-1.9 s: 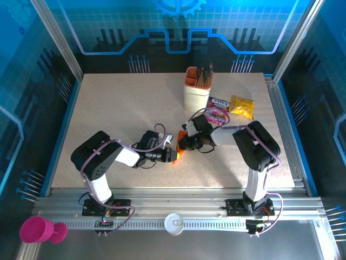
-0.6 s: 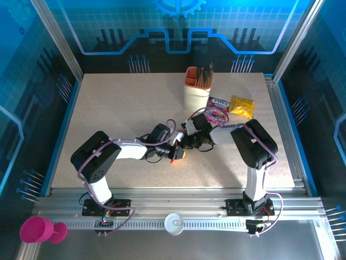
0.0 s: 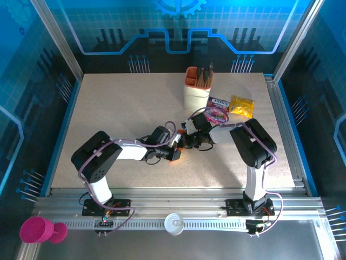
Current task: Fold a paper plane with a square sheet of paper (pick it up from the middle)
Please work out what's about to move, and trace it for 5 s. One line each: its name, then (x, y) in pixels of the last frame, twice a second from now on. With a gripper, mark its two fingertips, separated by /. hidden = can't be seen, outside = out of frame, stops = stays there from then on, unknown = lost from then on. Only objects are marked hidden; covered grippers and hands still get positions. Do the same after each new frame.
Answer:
robot's left gripper: (180, 155)/(180, 155) (180, 156)/(180, 156) (177, 161)/(177, 161) (171, 170)/(172, 170) (177, 160)/(177, 160) (178, 159)/(178, 159) (183, 155)/(183, 155) (183, 155)/(183, 155) (181, 159)/(181, 159) stops
robot's right gripper: (177, 147)/(177, 147) (177, 147)/(177, 147) (176, 147)/(177, 147) (176, 148)/(176, 148) (176, 148)/(176, 148) (177, 147)/(177, 147) (181, 142)/(183, 143) (195, 134)/(201, 138) (187, 145)/(187, 145) (182, 147)/(183, 147) (190, 138)/(190, 138)

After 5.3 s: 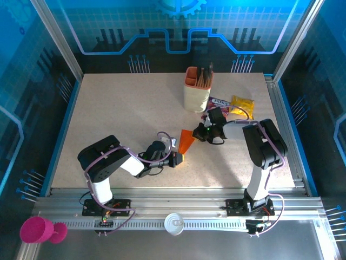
robot's left gripper: (182, 159)/(182, 159) (182, 159)/(182, 159) (183, 159)/(183, 159) (181, 161)/(181, 161) (180, 166)/(180, 166) (168, 162)/(170, 162) (174, 138)/(181, 138) (176, 136)/(182, 135) (183, 137)/(187, 137) (189, 139)/(189, 139) (186, 140)/(189, 139)
robot's right gripper: (193, 136)/(193, 137) (202, 131)/(203, 131) (190, 135)/(190, 135) (187, 142)/(188, 142) (187, 142)/(187, 142) (187, 126)/(188, 127) (197, 144)/(197, 144) (194, 145)/(194, 145) stops

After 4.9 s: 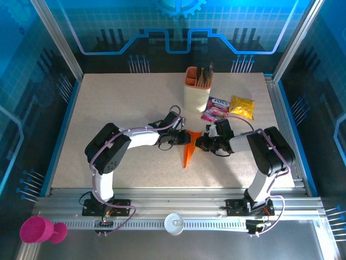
orange folded paper plane: (190, 146) (190, 145) (186, 141) (179, 141) (172, 148) (168, 154) stops
robot's left gripper: (186, 141)/(189, 140) (188, 136)/(190, 136) (190, 135)/(190, 135) (177, 132)/(177, 132) (170, 139)/(170, 139) (164, 145)/(169, 146) (163, 149)/(172, 151) (165, 141)/(175, 143) (165, 139)/(176, 140) (164, 152)/(173, 152) (167, 153)/(169, 153)
robot's right gripper: (194, 145)/(194, 145) (194, 146)/(194, 146) (194, 145)/(194, 145) (196, 146)/(197, 146) (195, 154)/(197, 154) stops

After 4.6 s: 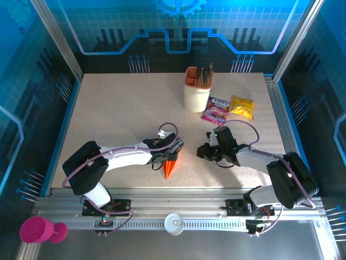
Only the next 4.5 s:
robot's left gripper: (164, 152)/(173, 152) (168, 152)/(168, 152) (166, 149)/(173, 150) (165, 154)/(174, 154) (164, 155)/(174, 155) (163, 156)/(173, 157) (158, 135)/(177, 136) (96, 123)/(117, 117) (106, 127)/(125, 125) (108, 122)/(126, 120)
robot's right gripper: (197, 154)/(198, 154) (197, 153)/(198, 154) (197, 153)/(198, 153) (197, 153)/(198, 153) (197, 153)/(198, 153) (197, 153)/(198, 153) (198, 142)/(207, 145) (237, 119)/(257, 125) (229, 125)/(247, 125) (226, 121)/(244, 120)

